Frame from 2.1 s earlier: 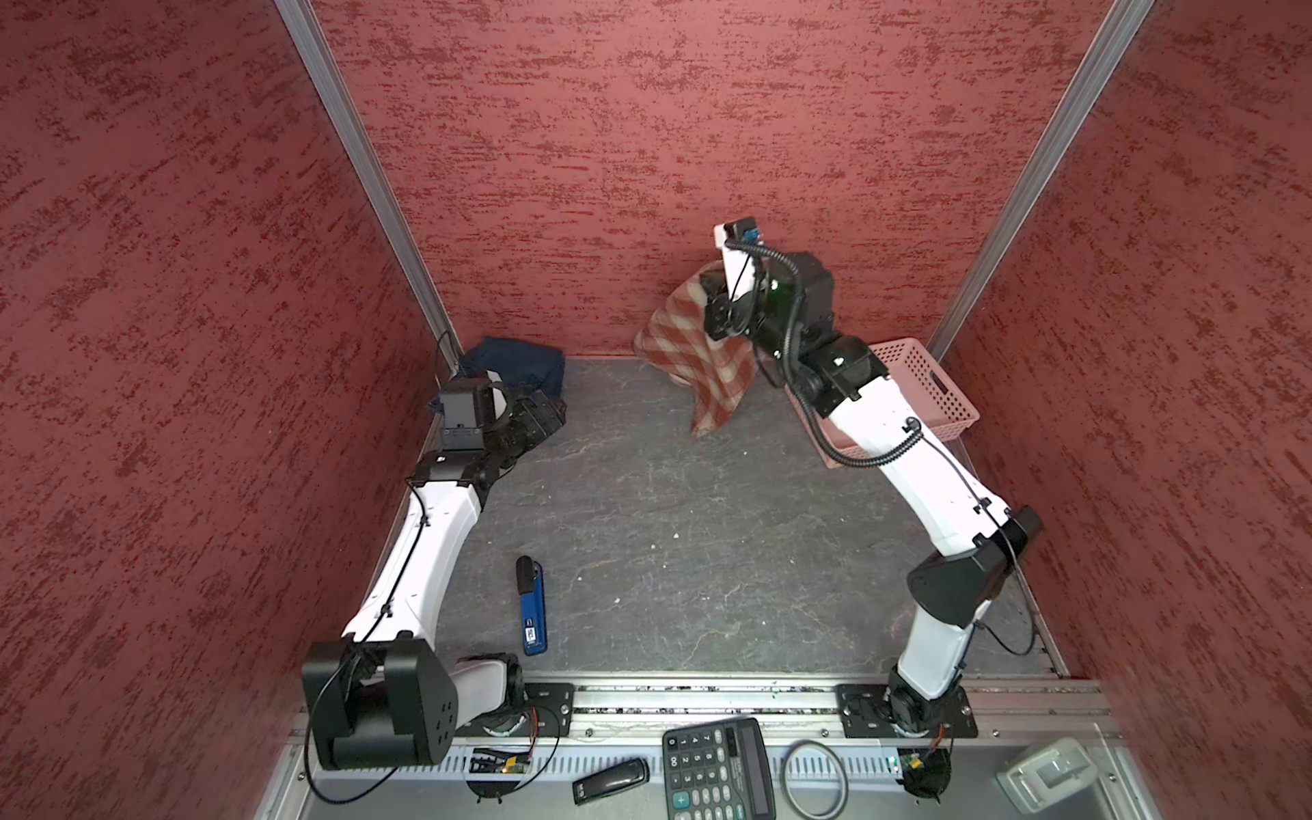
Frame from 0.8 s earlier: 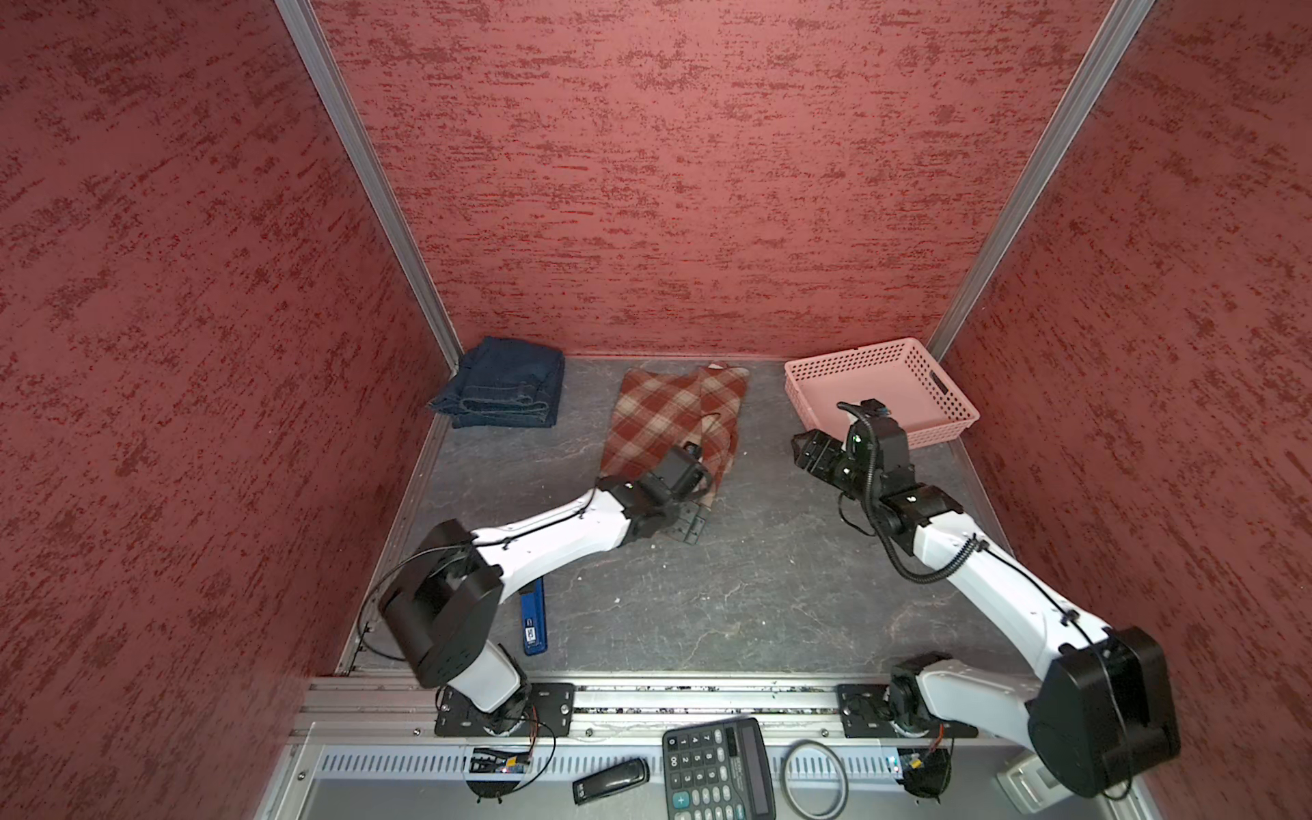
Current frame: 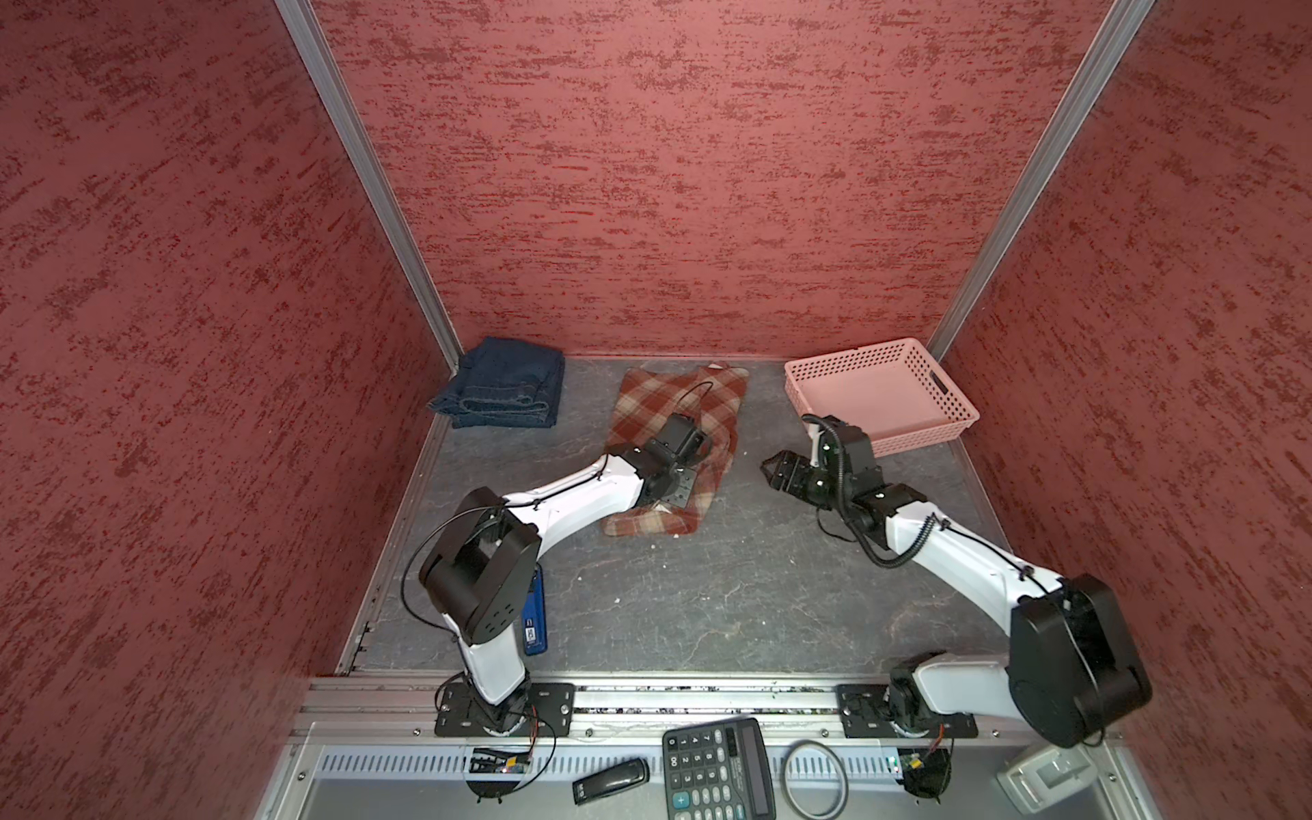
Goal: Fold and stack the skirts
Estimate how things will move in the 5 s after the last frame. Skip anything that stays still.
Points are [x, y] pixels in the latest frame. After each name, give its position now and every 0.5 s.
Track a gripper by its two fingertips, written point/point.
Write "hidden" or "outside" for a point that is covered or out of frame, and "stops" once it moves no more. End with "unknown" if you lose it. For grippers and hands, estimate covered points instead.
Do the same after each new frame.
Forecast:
red plaid skirt: [664, 445] [657, 455] [639, 458] [630, 449] [647, 428] [664, 408] [670, 415] [670, 441] [671, 459] [672, 450] [663, 449]
robot's left gripper: [670, 481]/[672, 481] [609, 451]/[610, 451] [559, 466]/[560, 465] [526, 443]/[528, 442] [534, 320]/[536, 319] [547, 316]/[549, 316] [553, 530]/[586, 508] [554, 516]/[584, 497] [566, 532]/[581, 523] [590, 526]/[591, 526] [609, 527]/[610, 527]
robot's right gripper: [761, 466]/[792, 480] [703, 507]/[731, 518] [693, 510]/[694, 510] [710, 443]/[711, 444] [774, 285]/[774, 285] [769, 294]/[769, 294] [757, 469]/[786, 486] [762, 507]/[789, 524] [755, 515]/[765, 523] [767, 482]/[768, 482] [747, 440]/[748, 441]

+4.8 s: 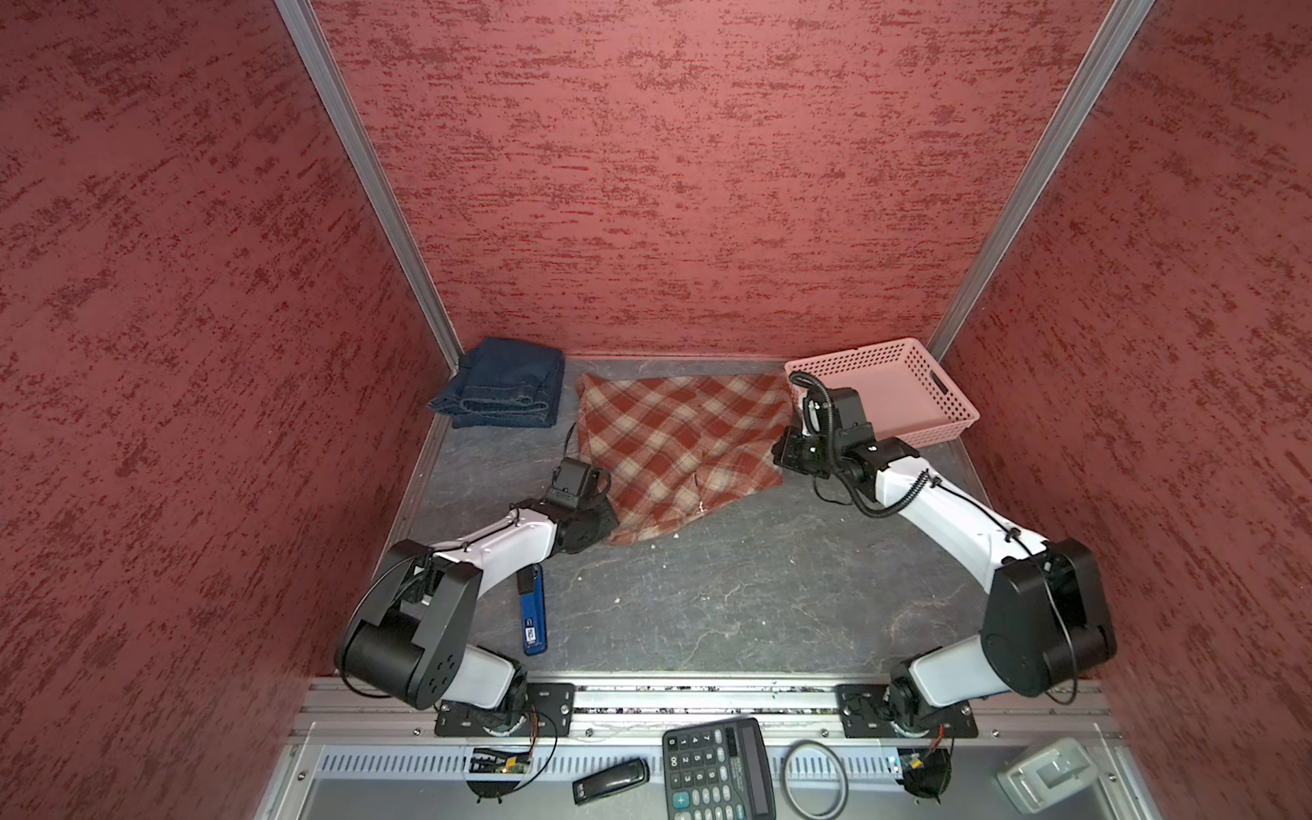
red plaid skirt: [672, 445] [654, 452] [645, 455] [636, 457] [634, 457] [633, 457] [639, 459] [657, 462] [687, 465] stops
robot's left gripper: [606, 525]/[606, 524] [606, 527]/[607, 526] [605, 531]/[606, 530] [604, 533]/[605, 532] [604, 531]/[604, 531] [602, 532]/[603, 532] [601, 529]/[602, 528] [664, 548]/[665, 548] [683, 537]/[718, 529] [590, 499]/[617, 480] [572, 483]/[591, 467]
robot's right gripper: [773, 449]/[774, 450] [709, 456]/[710, 456] [640, 476]/[641, 476] [615, 482]/[616, 482] [608, 496]/[609, 496] [599, 497]/[600, 497] [595, 456]/[617, 461] [718, 392]/[744, 406] [752, 376]/[784, 390] [714, 421]/[745, 429] [699, 420]/[729, 425]

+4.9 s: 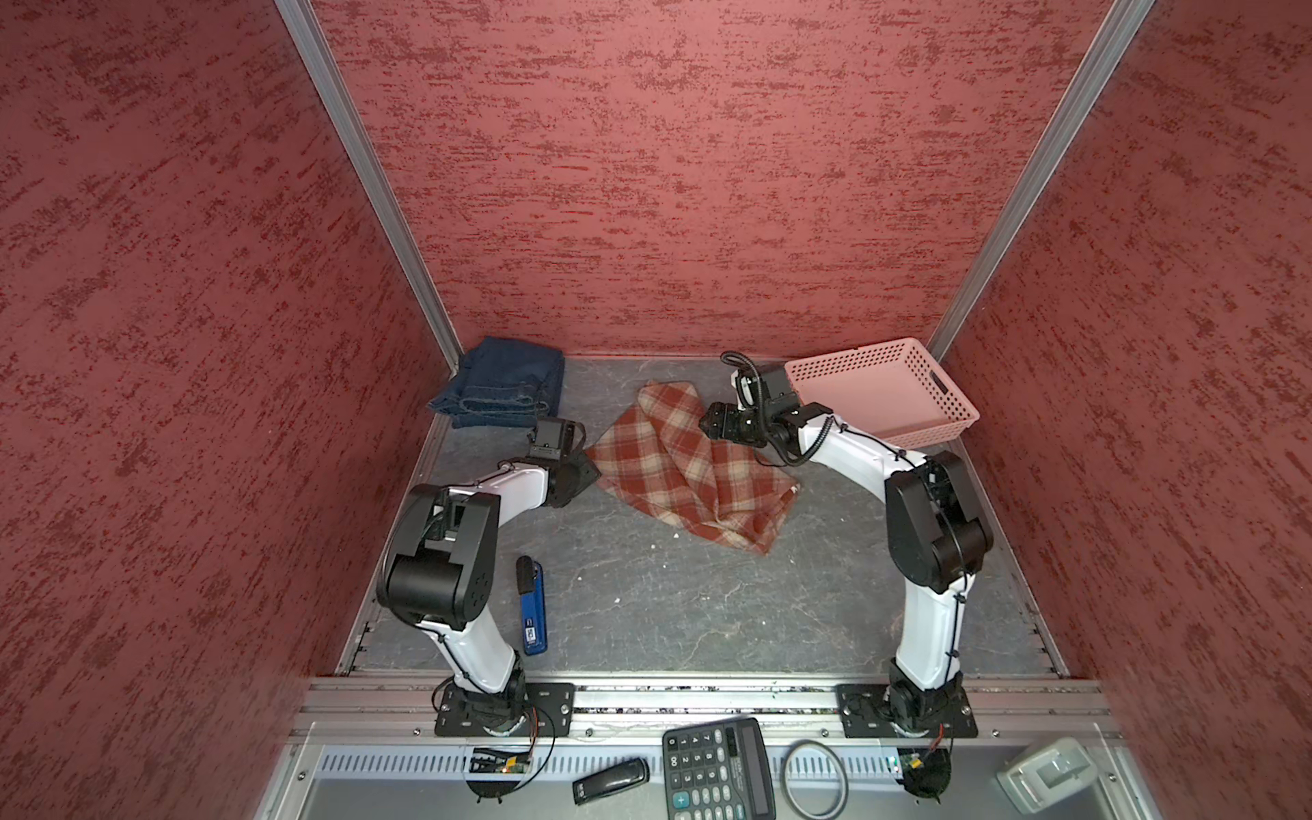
red plaid skirt: [687, 465] [687, 466] [687, 467] [686, 465] [681, 476] [674, 488] [668, 479] [662, 469] [651, 459] [633, 447] [633, 447]
robot's left gripper: [574, 487]/[594, 471] [578, 471]/[578, 471] [581, 475]/[582, 474] [589, 476]/[590, 475] [570, 486]/[579, 476] [545, 497]/[557, 479] [553, 473]/[567, 456] [581, 489]/[598, 478] [550, 494]/[568, 479] [528, 496]/[544, 480] [520, 467]/[535, 451]
robot's right gripper: [702, 423]/[732, 429] [689, 406]/[715, 411] [682, 390]/[697, 394] [678, 385]/[678, 385] [629, 387]/[630, 387] [602, 448]/[629, 444] [704, 441]/[733, 446] [750, 492]/[777, 502] [707, 442]/[733, 446] [730, 438]/[755, 442] [724, 457]/[745, 460]

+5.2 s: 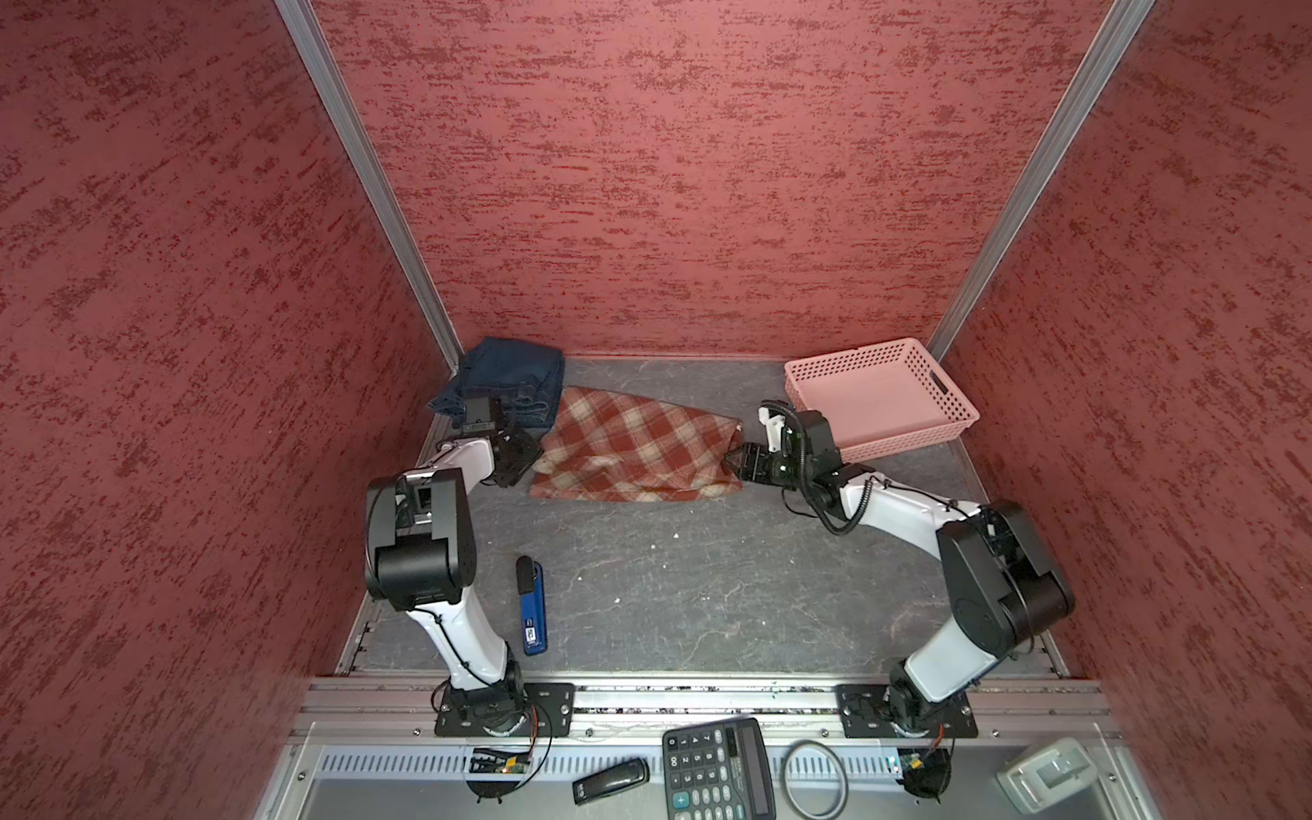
red plaid skirt: [633, 447] [633, 447] [633, 447] [633, 447] [642, 447] [651, 453] [656, 458] [659, 460] [661, 463] stops
robot's left gripper: [524, 467]/[539, 451] [540, 465]/[540, 464] [542, 460]/[542, 459] [545, 456]/[545, 456] [544, 425]/[544, 424] [545, 437]/[546, 437] [559, 493]/[559, 493] [549, 441]/[550, 441] [542, 440]/[542, 439] [552, 504]/[553, 503] [540, 484]/[563, 464]
robot's right gripper: [723, 458]/[745, 462] [717, 463]/[736, 466] [708, 470]/[723, 472] [711, 468]/[715, 469] [742, 433]/[743, 433] [755, 422]/[755, 422] [765, 486]/[765, 486] [763, 420]/[764, 421] [782, 415]/[783, 416] [774, 507]/[776, 507] [763, 467]/[790, 474]

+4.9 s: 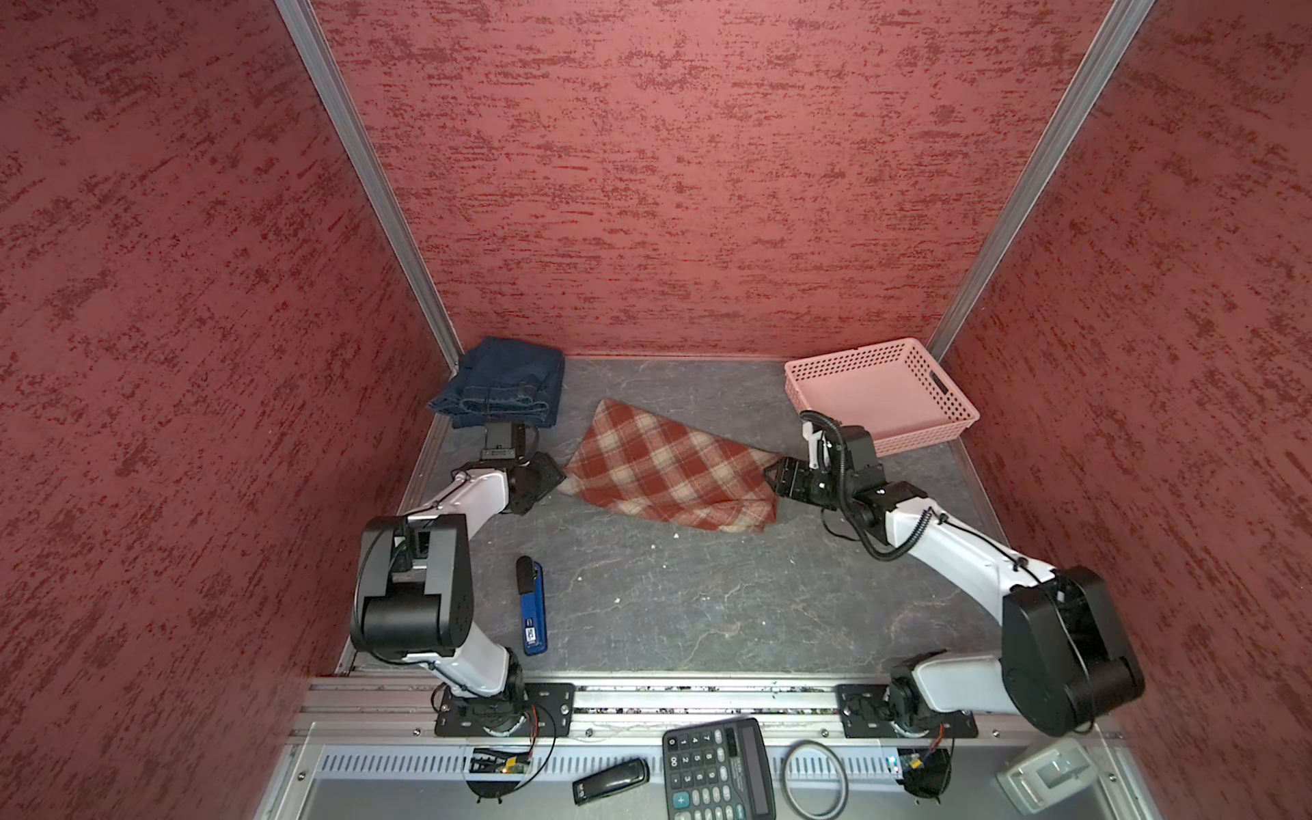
red plaid skirt: [666, 469] [666, 469] [666, 469] [666, 469] [666, 469] [666, 469] [665, 469] [664, 468] [668, 458] [675, 426] [679, 413]
robot's left gripper: [537, 494]/[561, 473] [546, 487]/[566, 471] [559, 490]/[567, 483] [553, 481]/[567, 470] [539, 505]/[559, 482] [555, 507]/[562, 491] [555, 485]/[555, 484] [561, 468]/[561, 468] [563, 413]/[563, 413] [573, 333]/[573, 333] [578, 330]/[578, 330]
robot's right gripper: [764, 473]/[791, 480] [765, 483]/[790, 492] [761, 494]/[780, 502] [756, 503]/[772, 509] [754, 504]/[768, 509] [754, 503]/[767, 508] [756, 506]/[766, 510] [755, 499]/[756, 499] [759, 447]/[759, 447] [784, 359]/[784, 359] [781, 335]/[782, 335]

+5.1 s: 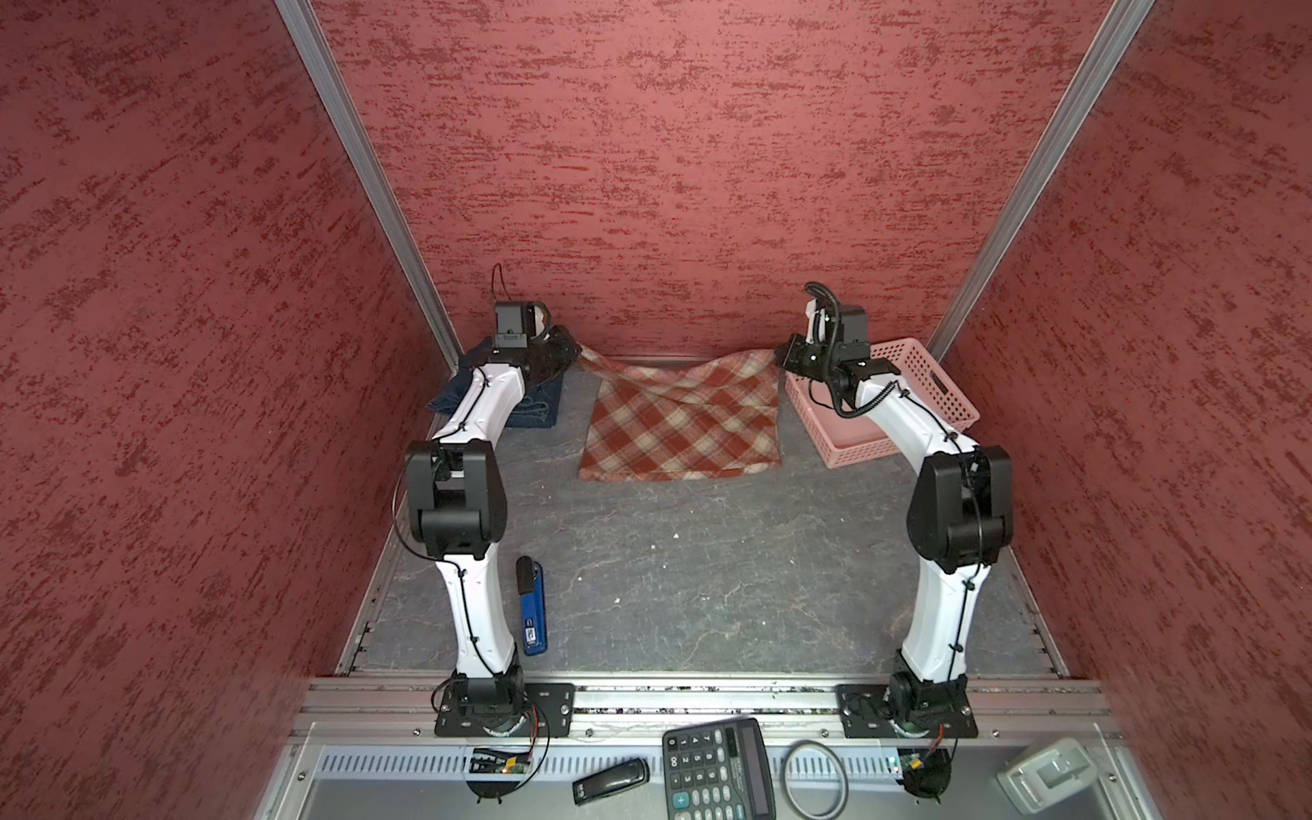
red plaid skirt: [681, 418] [685, 437] [685, 439] [685, 447] [685, 453] [681, 453] [681, 459] [681, 465] stops
robot's left gripper: [580, 349]/[580, 349] [593, 444]/[594, 443] [589, 446]/[590, 446] [583, 444]/[583, 443] [584, 481]/[584, 481] [581, 447]/[582, 446] [581, 513]/[581, 512] [584, 452]/[584, 451] [580, 500]/[580, 500] [579, 514]/[583, 511] [559, 469]/[591, 450]
robot's right gripper: [782, 349]/[782, 349] [789, 434]/[789, 434] [784, 449]/[784, 449] [789, 441]/[790, 442] [789, 485]/[789, 485] [789, 468]/[789, 468] [789, 471]/[789, 471] [789, 439]/[790, 439] [800, 448]/[800, 448] [785, 495]/[805, 503] [774, 472]/[801, 489]

